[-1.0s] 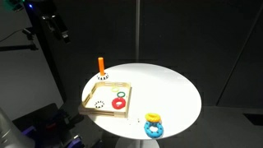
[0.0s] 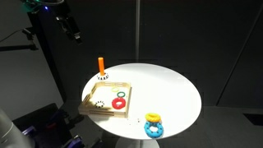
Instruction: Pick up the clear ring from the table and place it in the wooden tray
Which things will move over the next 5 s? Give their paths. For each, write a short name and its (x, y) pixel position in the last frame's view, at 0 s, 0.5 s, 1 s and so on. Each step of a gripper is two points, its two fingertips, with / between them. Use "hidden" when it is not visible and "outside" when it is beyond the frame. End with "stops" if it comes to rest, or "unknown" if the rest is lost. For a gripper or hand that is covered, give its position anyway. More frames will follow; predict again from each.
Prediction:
gripper: (79, 44)/(72, 41) (91, 50)/(85, 45) (101, 61)/(96, 55) (110, 77)/(106, 69) (125, 89)/(120, 79) (126, 91)/(122, 81) (130, 97)/(128, 87) (133, 110)/(133, 99) (136, 115)/(137, 104) (136, 115)/(136, 105) (133, 117)/(135, 107)

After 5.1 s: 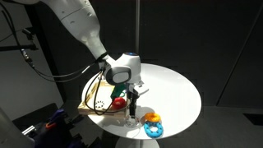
clear ring: (132, 121) (132, 121) (135, 117) (138, 111) (138, 101) (129, 92) (117, 89) (111, 93) (109, 98) stops
gripper: (133, 118)/(135, 107) (132, 120)/(134, 109) (134, 118)/(135, 111) (138, 113)/(138, 110) (138, 100)/(139, 97) (130, 89)/(130, 86) (117, 86)/(117, 84) (111, 92)/(111, 90) (109, 97)/(109, 92) (108, 96)/(107, 89) (108, 90)/(103, 83)

